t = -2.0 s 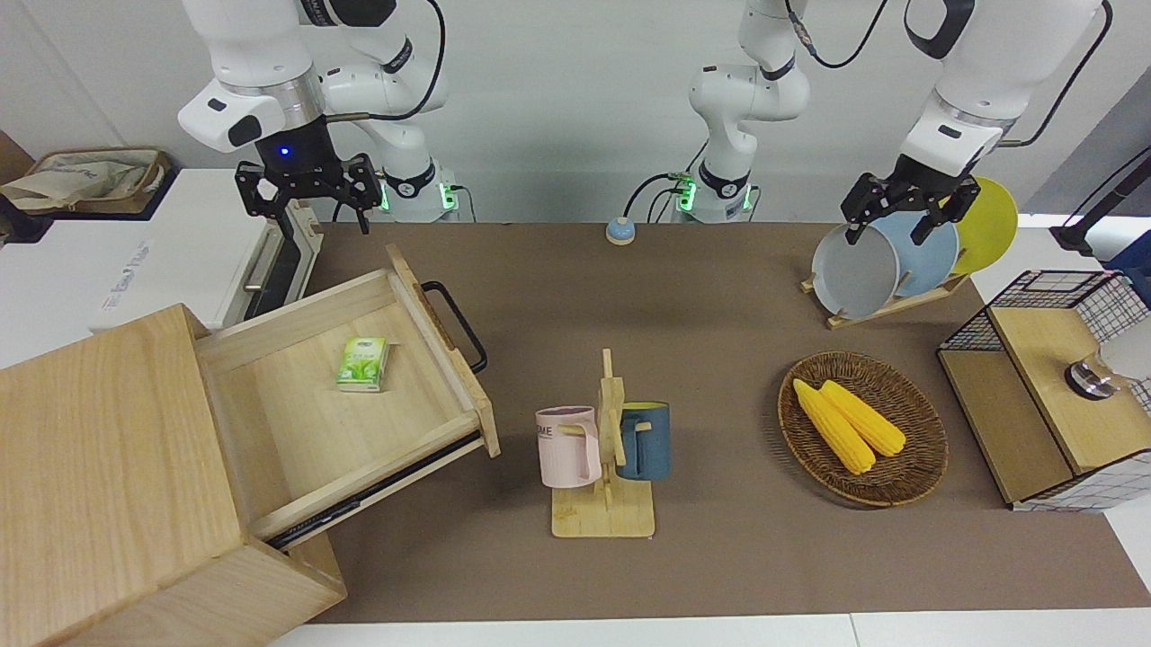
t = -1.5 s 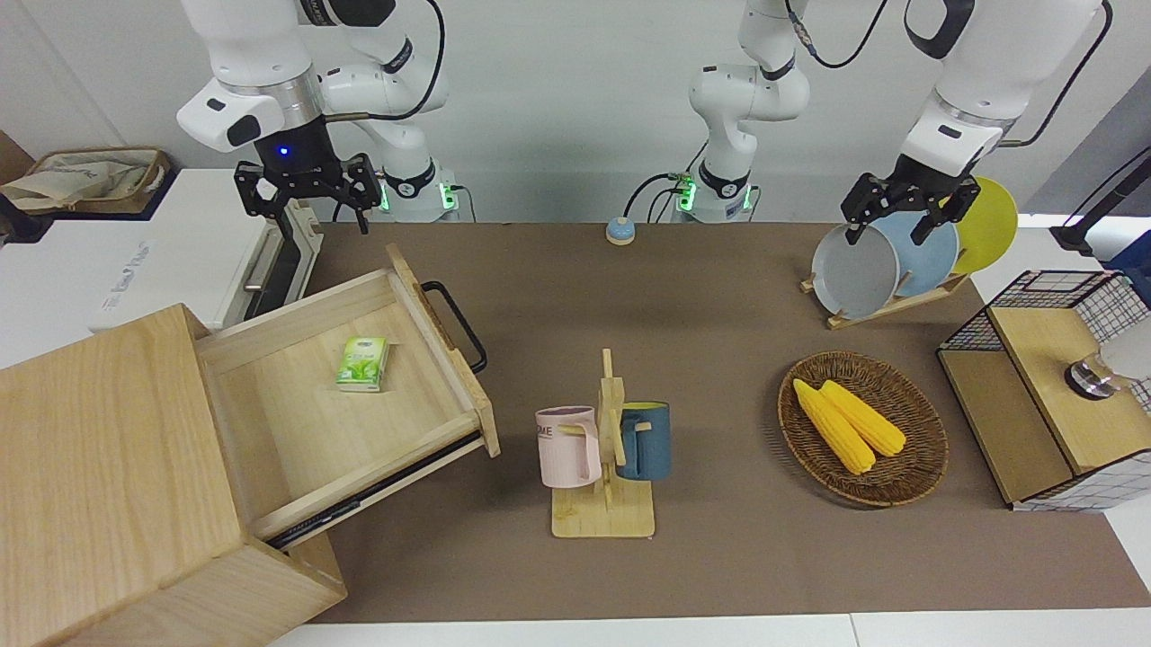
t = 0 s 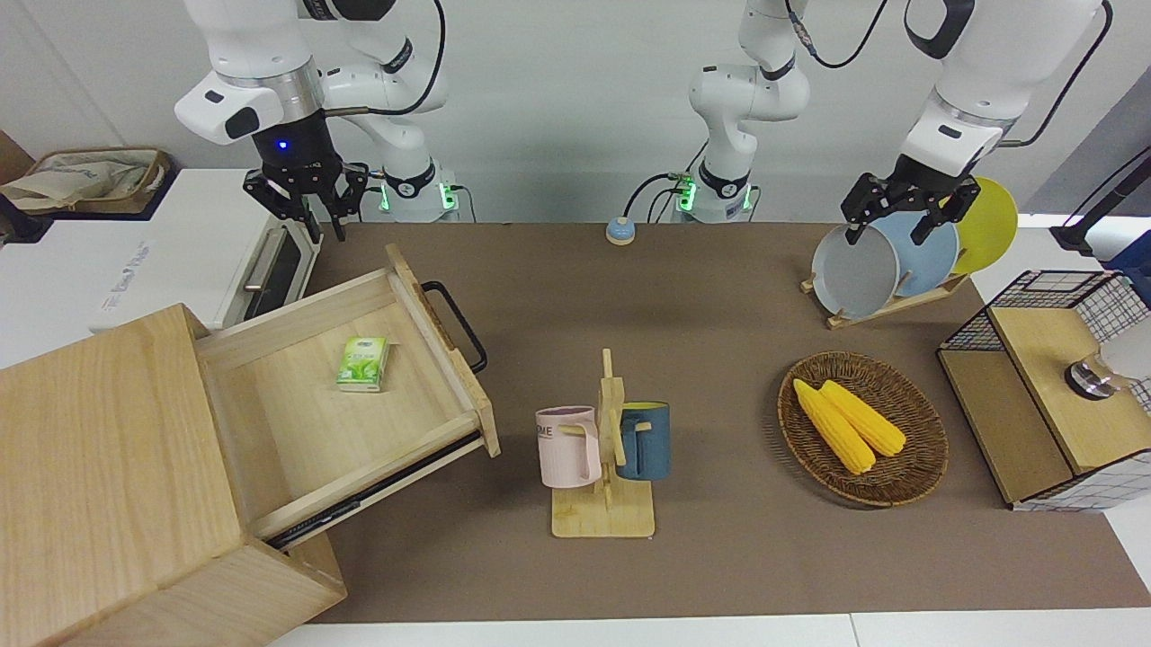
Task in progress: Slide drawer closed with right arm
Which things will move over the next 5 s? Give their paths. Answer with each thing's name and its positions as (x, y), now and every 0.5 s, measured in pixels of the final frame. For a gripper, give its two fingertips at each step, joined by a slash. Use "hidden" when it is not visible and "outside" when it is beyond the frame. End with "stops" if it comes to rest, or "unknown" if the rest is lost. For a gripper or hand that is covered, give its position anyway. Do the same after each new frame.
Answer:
wooden drawer with black handle: (342, 394) (342, 394) (342, 394) (342, 394) (342, 394) (342, 394) (342, 394) (342, 394) (342, 394) (335, 396) (317, 405)
small green carton: (362, 363) (362, 363) (362, 363) (362, 363) (362, 363) (362, 363) (362, 363) (362, 363) (362, 363) (356, 366) (338, 374)
robot's right gripper: (328, 239)/(331, 238) (332, 238)/(333, 238) (362, 226)/(362, 226) (427, 220)/(428, 220) (473, 252)/(474, 252) (503, 292)/(504, 292) (523, 323)/(523, 324) (519, 344)/(520, 344) (506, 358)/(507, 358) (496, 371)/(497, 372) (479, 383)/(480, 383)

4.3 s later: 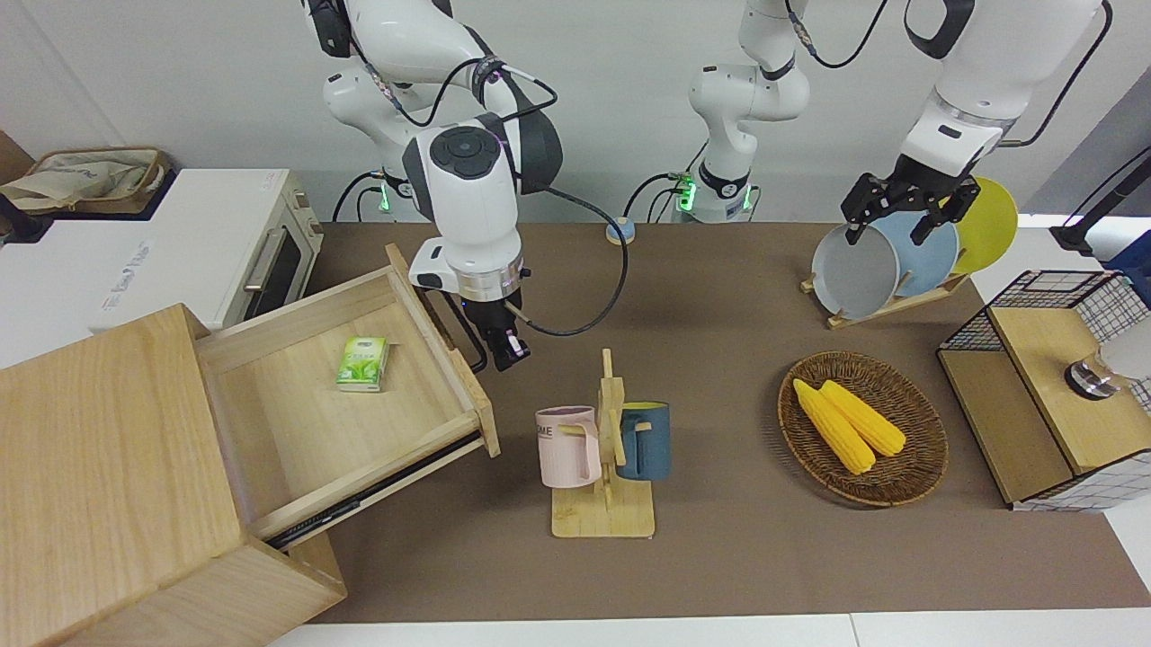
wooden drawer with black handle: (342, 394) (328, 400) (299, 413) (265, 428) (232, 444) (204, 457) (177, 469) (157, 479) (142, 485) stops
small green carton: (362, 363) (350, 369) (320, 382) (286, 397) (252, 412) hidden hidden hidden hidden hidden hidden
robot's right gripper: (503, 365)/(503, 366) (488, 378)/(488, 379) (464, 387)/(464, 387) (430, 395)/(431, 395) (395, 402)/(395, 402) (375, 405)/(375, 406) (342, 411)/(343, 411) (322, 415)/(323, 415) (309, 416)/(309, 416) stops

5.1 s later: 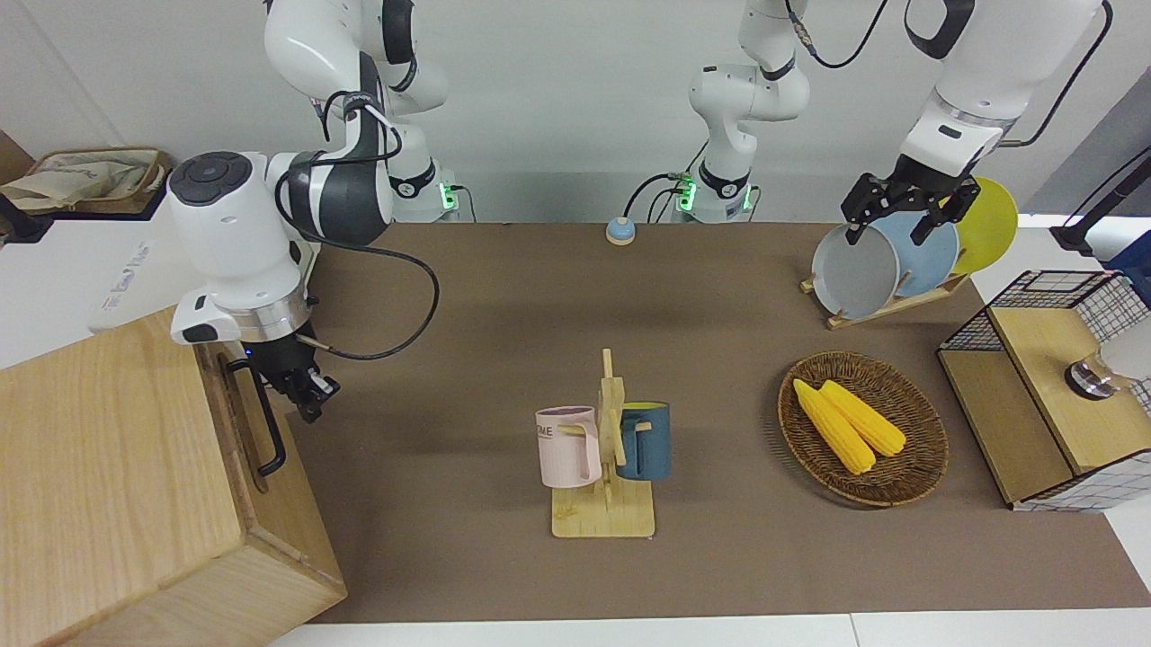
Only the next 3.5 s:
robot's right gripper: (313, 416)/(314, 416) (352, 395)/(353, 396) (378, 362)/(379, 362) (353, 307)/(353, 307) (331, 280)/(331, 280) (330, 266)/(330, 266) (314, 267)/(344, 265) (291, 261)/(361, 257)

